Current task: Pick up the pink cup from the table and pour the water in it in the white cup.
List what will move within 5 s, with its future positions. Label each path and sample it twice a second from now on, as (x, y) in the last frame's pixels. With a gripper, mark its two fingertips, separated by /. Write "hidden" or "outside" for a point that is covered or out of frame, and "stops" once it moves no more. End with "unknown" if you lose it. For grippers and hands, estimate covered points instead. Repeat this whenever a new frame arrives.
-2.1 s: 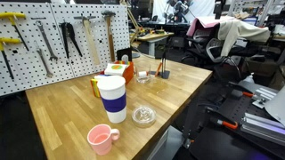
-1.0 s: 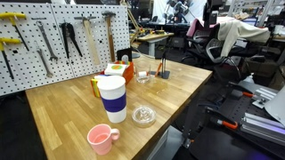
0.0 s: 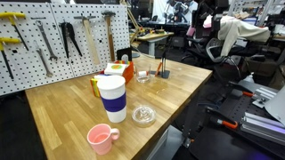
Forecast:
gripper: (199, 38)/(215, 31) (190, 51)/(219, 48) (186, 51)/(213, 49) (154, 72)/(175, 78) (132, 83)/(147, 91) (132, 85)/(147, 94) (117, 105)/(134, 118) (104, 113)/(120, 131) (109, 118)/(120, 138) (115, 121)/(125, 141) (116, 124)/(125, 144)

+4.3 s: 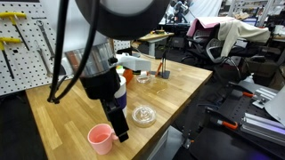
pink cup: (102, 139) (101, 139) (101, 140) (100, 140) (98, 142) (95, 141) (97, 133) (119, 118) (142, 86) (142, 69) (134, 60)
gripper: (114, 118)/(124, 138) (115, 123)/(125, 143) (117, 128)/(126, 147) (117, 135)/(120, 144) (115, 135)/(117, 140) (112, 133)/(113, 137) (115, 126)/(116, 129) (133, 109)/(135, 112) (161, 75)/(165, 76) (163, 59)/(165, 59) (143, 48)/(146, 48)

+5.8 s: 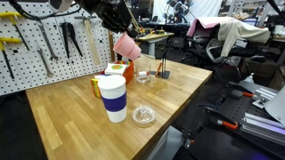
pink cup: (127, 47) (128, 47) (123, 44) (119, 42) (118, 40) (118, 37) (119, 37) (120, 37) (119, 38) (119, 39) (119, 43)
gripper: (133, 38)/(135, 36) (131, 38)/(134, 37) (124, 34)/(127, 33) (120, 31)/(122, 30) (117, 29)/(120, 27) (118, 27)/(120, 25) (118, 27)/(120, 25) (117, 26)/(120, 24) (115, 25)/(117, 23) (115, 27)/(117, 25) (117, 32)/(119, 30)

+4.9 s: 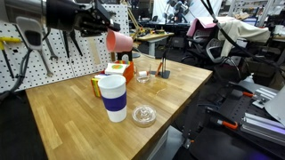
pink cup: (119, 41) (113, 56) (100, 52) (83, 39) (65, 29) (40, 35) (18, 75) (16, 117) (26, 140) (32, 151) (26, 157)
gripper: (116, 31)/(119, 28) (118, 48)/(120, 46) (104, 50)/(106, 49) (93, 34)/(94, 33) (86, 21)/(85, 20) (62, 24)/(60, 24) (42, 69)/(39, 70) (37, 109)/(33, 113) (50, 127)/(46, 132) (54, 142)/(49, 148) (41, 153)/(34, 158)

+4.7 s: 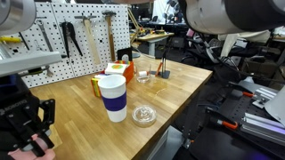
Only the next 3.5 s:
pink cup: (33, 155) (22, 158) (20, 157) (25, 147) (37, 137) (52, 126) (65, 121) (70, 119)
gripper: (51, 147)/(45, 153) (37, 155)/outside (36, 155)/outside (37, 150)/(30, 156) (44, 138)/(37, 142) (57, 131)/(51, 134) (66, 122)/(59, 125) (77, 113)/(55, 122)

